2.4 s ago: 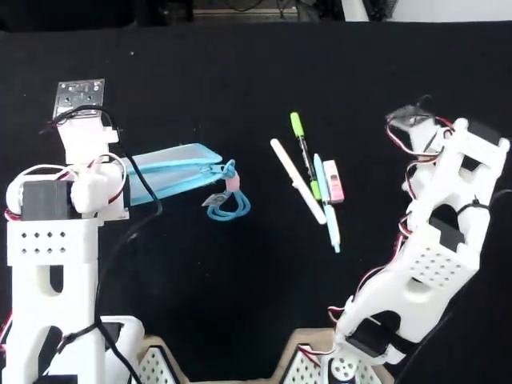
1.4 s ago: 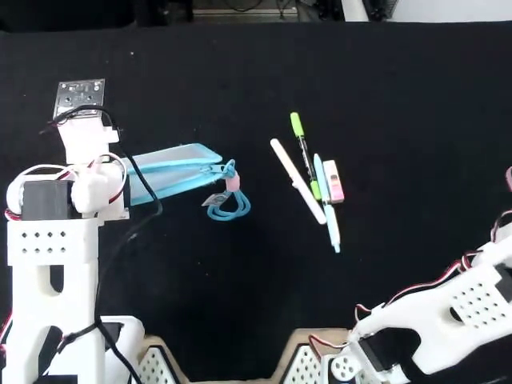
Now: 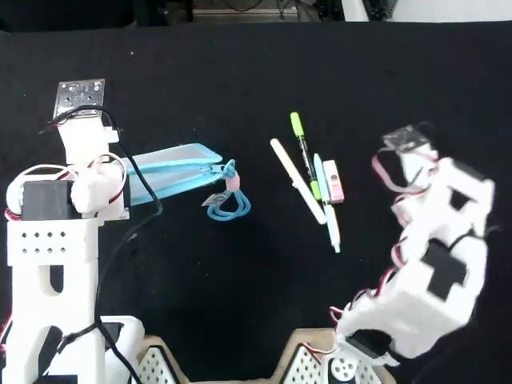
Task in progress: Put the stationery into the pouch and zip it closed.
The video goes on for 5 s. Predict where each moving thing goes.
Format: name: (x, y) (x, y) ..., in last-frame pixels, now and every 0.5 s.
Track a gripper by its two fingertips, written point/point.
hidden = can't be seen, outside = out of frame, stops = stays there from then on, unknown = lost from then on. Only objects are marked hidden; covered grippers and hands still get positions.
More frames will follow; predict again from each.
green and white glue stick: hidden (413, 253) hidden (415, 260) hidden hidden (180, 170) (175, 165) (172, 170) (179, 185) (173, 188)
right gripper: (416, 238)/(442, 226) (399, 246)/(421, 234) (401, 243)/(419, 235) (375, 228)/(394, 218) (263, 170)/(284, 154) (195, 163)/(215, 144) (156, 158)/(174, 137) (152, 154)/(170, 133) (154, 163)/(171, 143) (168, 199)/(187, 172) (196, 215)/(220, 184)

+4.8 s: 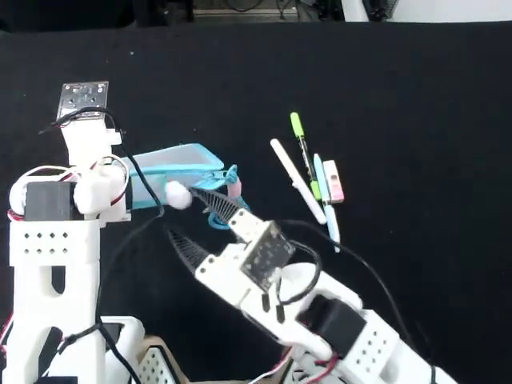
green and white glue stick: (175, 190) (170, 184) (166, 178) stops
right gripper: (166, 227)/(190, 189) (240, 198)/(266, 177) (313, 168)/(342, 165) (333, 181)/(358, 175) (333, 176)/(353, 171) (356, 172)/(376, 170) (371, 183)/(390, 179) (397, 191)/(416, 191) (411, 189)/(428, 189) (412, 186)/(430, 183) (335, 182)/(354, 171)

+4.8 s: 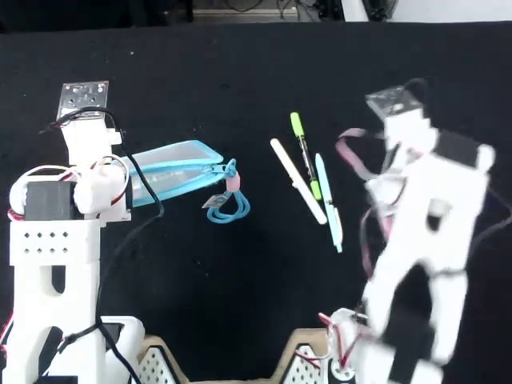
pink and white eraser: hidden (275, 170) (192, 160) (178, 165) (175, 168) (173, 181) (172, 182) (168, 182) (147, 182) stops
right gripper: (388, 188)/(406, 182) (261, 172)/(280, 157) (177, 160)/(193, 143) (164, 169)/(180, 151) (161, 171)/(177, 153) (159, 184)/(174, 166) (159, 185)/(174, 168) (165, 186)/(184, 164) (207, 192)/(243, 157) (308, 174)/(340, 168) (319, 170)/(344, 165)

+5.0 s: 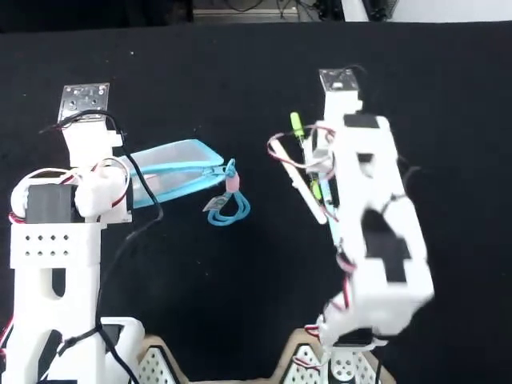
light blue pen: (330, 203) (330, 203) hidden hidden hidden (349, 196) (346, 201) (313, 214) (244, 194) (198, 183) (173, 183)
right gripper: (319, 170)/(344, 165) (322, 171)/(342, 166) (325, 173)/(343, 166) (328, 174)/(344, 166) (329, 174)/(340, 166) (331, 168)/(341, 161) (321, 168)/(332, 161) (283, 169)/(294, 159) (228, 181)/(241, 165) (190, 184)/(203, 168) (178, 192)/(190, 174)

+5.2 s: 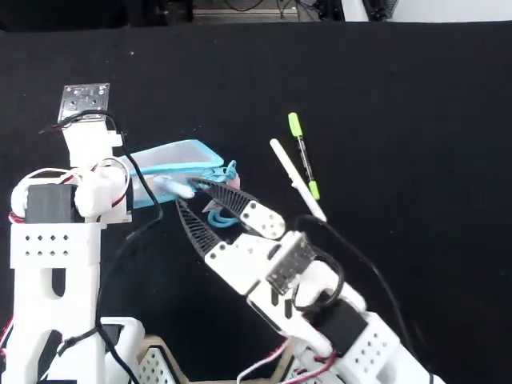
white pen: (298, 182) (298, 182) (298, 182) (298, 182) (302, 181) (318, 179) (334, 177) (358, 181) hidden hidden hidden
right gripper: (177, 199)/(188, 179) (187, 198)/(200, 182) (231, 185)/(245, 171) (288, 164)/(307, 157) (293, 175)/(313, 167) (308, 172)/(328, 164) (322, 168)/(342, 160) (357, 172)/(375, 165) (373, 175)/(388, 169) (376, 168)/(389, 162) (373, 163)/(385, 157)

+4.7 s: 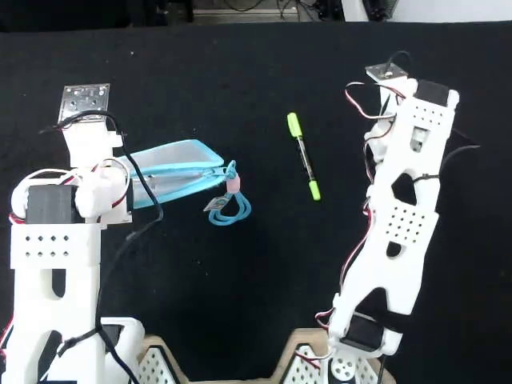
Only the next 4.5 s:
white pen: hidden hidden hidden hidden (217, 191) (194, 182) (171, 183) (162, 183) stops
right gripper: (380, 163)/(392, 158) (368, 162)/(380, 157) (313, 172)/(326, 163) (258, 182)/(272, 168) (211, 182)/(225, 166) (193, 175)/(206, 160) (185, 186)/(201, 166) (218, 172)/(234, 156) (277, 154)/(301, 145) (293, 162)/(321, 155)

